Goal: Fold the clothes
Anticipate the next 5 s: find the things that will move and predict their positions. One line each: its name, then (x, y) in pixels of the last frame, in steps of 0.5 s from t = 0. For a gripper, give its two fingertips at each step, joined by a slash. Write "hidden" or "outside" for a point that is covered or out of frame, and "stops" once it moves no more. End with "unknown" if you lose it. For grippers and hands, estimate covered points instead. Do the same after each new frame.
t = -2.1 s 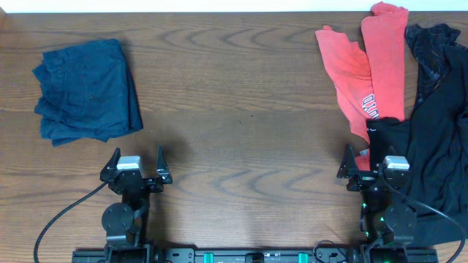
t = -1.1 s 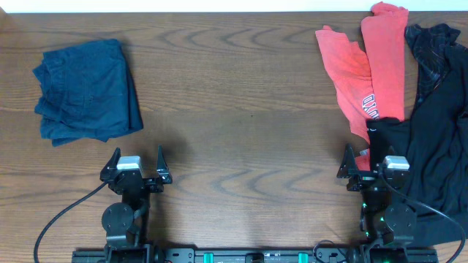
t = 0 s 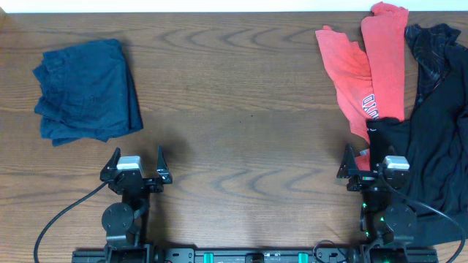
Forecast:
red printed t-shirt: (371, 94) (371, 94) (371, 94) (371, 94) (371, 94) (371, 94) (371, 94) (307, 108) (278, 102) (272, 102) (272, 102)
black garment with logo patch: (430, 159) (430, 159) (430, 159) (430, 159) (430, 159) (430, 159) (430, 159) (411, 148) (408, 148) (408, 148) (412, 150)
robot's left gripper: (122, 150)/(160, 149) (122, 150)/(160, 149) (128, 156)/(165, 155) (126, 146)/(163, 143) (127, 141)/(164, 137) (128, 141)/(164, 137) (128, 141)/(164, 137) (128, 141)/(164, 137) (127, 139)/(164, 135) (142, 134)/(176, 129) (184, 138)/(214, 139)
robot's right gripper: (348, 144)/(388, 147) (347, 145)/(387, 147) (348, 142)/(388, 146) (344, 117)/(383, 117) (342, 105)/(362, 103) (341, 115)/(361, 113) (350, 113)/(350, 113) (255, 125)/(255, 125) (242, 104)/(269, 90) (339, 127)/(365, 130) (362, 144)/(376, 150)

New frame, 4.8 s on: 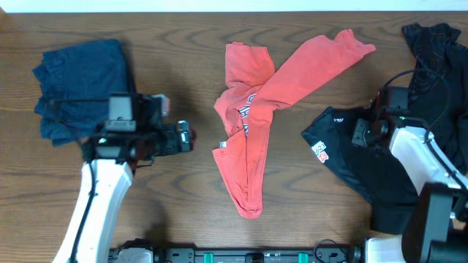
red printed t-shirt: (272, 102) (272, 102) (272, 102) (272, 102) (272, 102) (272, 102) (272, 102) (272, 102) (266, 105) (239, 118) (236, 116)
black garment with logo patch: (408, 148) (417, 153) (427, 158) (434, 162) stops
robot's left gripper: (166, 137)/(197, 135) (205, 141)/(234, 145) (219, 144)/(248, 151) (226, 149)/(248, 153) (235, 149)/(254, 153) (241, 153)/(247, 155) (228, 150)/(242, 154) (236, 153)/(242, 154) (223, 165)/(224, 165) (148, 144)/(149, 143) (156, 172)/(157, 172)
robot's right gripper: (358, 137)/(371, 141) (401, 155)/(417, 166) (421, 131)/(439, 150) (394, 116)/(415, 130) (393, 117)/(414, 131) (393, 117)/(414, 131) (393, 117)/(414, 132) (393, 117)/(414, 132) (393, 118)/(413, 132) (377, 116)/(399, 128) (329, 107)/(352, 110)

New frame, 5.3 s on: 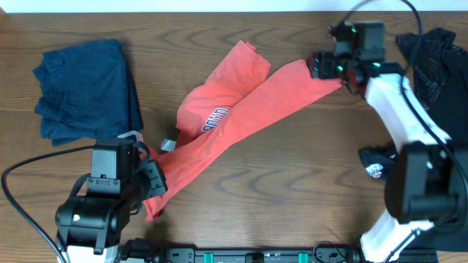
red printed t-shirt: (234, 115) (234, 115) (234, 115) (234, 115) (245, 115) (262, 122) (265, 124) stops
robot's left gripper: (157, 169)/(157, 169) (160, 167)/(161, 167) (161, 164)/(162, 164) (161, 162)/(162, 162) (162, 155)/(162, 154) (162, 171)/(162, 170) (162, 170)/(162, 170) (162, 165)/(163, 165) stops
robot's right gripper: (306, 60)/(329, 58) (287, 58)/(312, 57) (287, 63)/(304, 63) (297, 63)/(297, 63) (346, 76)/(346, 76) (367, 137)/(379, 138) (353, 145)/(378, 150) (334, 129)/(354, 141) (337, 123)/(357, 134) (341, 123)/(356, 132) (349, 129)/(352, 130)

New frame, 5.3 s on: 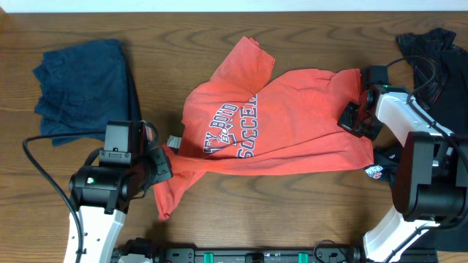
red printed t-shirt: (265, 124) (251, 113) (238, 104) (245, 89) (278, 99) (257, 56) (238, 21) (256, 70) (262, 92) (262, 103) (262, 111)
robot's left gripper: (162, 162)/(163, 162) (161, 119)/(162, 119) (146, 98)/(147, 98) (73, 95)/(74, 95) (118, 43)/(119, 43) outside outside (146, 112)/(147, 112) (159, 184)/(160, 184) (153, 173)/(153, 172) (159, 141)/(160, 140)
robot's right gripper: (351, 131)/(351, 131) (365, 96)/(365, 96) (407, 66)/(407, 66) outside (430, 9)/(430, 9) outside outside (423, 83)/(423, 83) (415, 146)/(415, 146) (410, 147)/(410, 147) (400, 118)/(402, 119)

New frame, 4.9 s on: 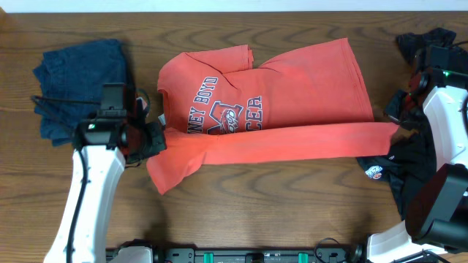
robot's left gripper: (157, 142)/(158, 142) (163, 138)/(164, 138) (163, 136)/(164, 135) (163, 136)/(164, 136) (163, 136)/(164, 135) (163, 136)/(164, 135) (161, 136)/(166, 135) (156, 139)/(171, 134) (159, 125)/(174, 120) (179, 125)/(194, 121) (180, 128)/(194, 123)
robot's right gripper: (400, 120)/(402, 121) (395, 115)/(400, 117) (365, 114)/(378, 118) (362, 115)/(373, 119) (363, 118)/(363, 118) (375, 109)/(375, 109) (376, 104)/(382, 107) (369, 118)/(376, 121) (366, 128)/(372, 131) (364, 132)/(371, 135) (364, 132)/(371, 135)

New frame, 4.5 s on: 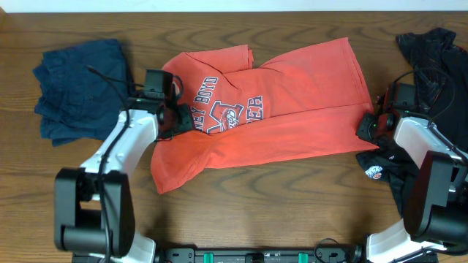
robot's left gripper: (179, 125)/(194, 121) (180, 128)/(194, 123) (188, 129)/(188, 128) (210, 116)/(210, 116) (219, 121)/(221, 121) (197, 119)/(208, 118) (202, 125)/(203, 125) (226, 111)/(226, 111) (226, 122)/(229, 122) (170, 143)/(191, 140) (161, 166)/(183, 157)

